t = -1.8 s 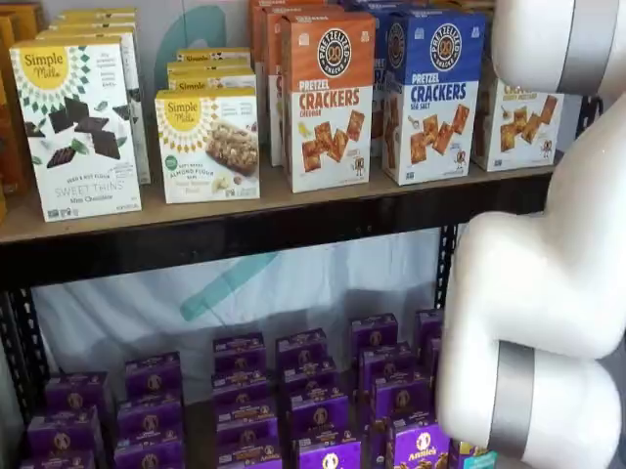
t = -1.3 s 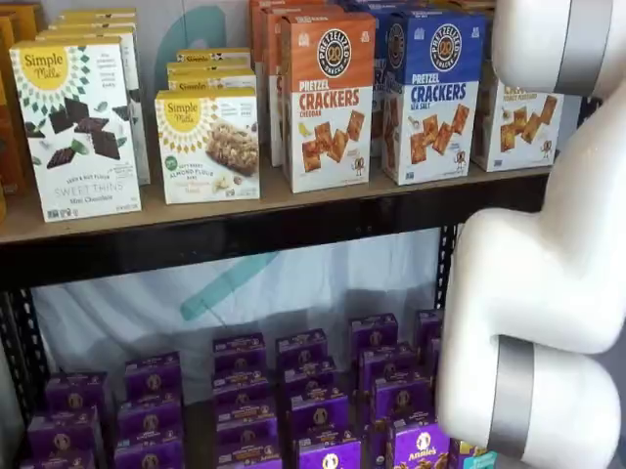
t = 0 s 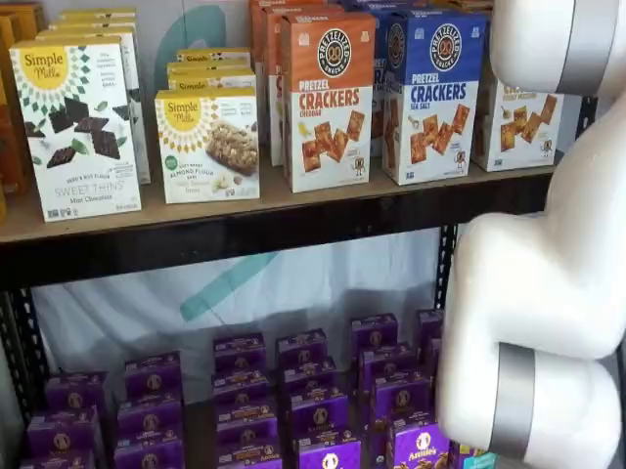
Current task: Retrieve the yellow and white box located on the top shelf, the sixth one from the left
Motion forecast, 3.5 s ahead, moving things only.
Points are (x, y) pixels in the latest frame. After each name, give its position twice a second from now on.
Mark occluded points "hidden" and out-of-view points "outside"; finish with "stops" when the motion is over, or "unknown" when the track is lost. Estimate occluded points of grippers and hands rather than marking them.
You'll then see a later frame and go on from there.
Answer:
yellow and white pretzel crackers box: (523, 89) (524, 90) (525, 91) (527, 91) (528, 91) (529, 91) (535, 95) (545, 109)

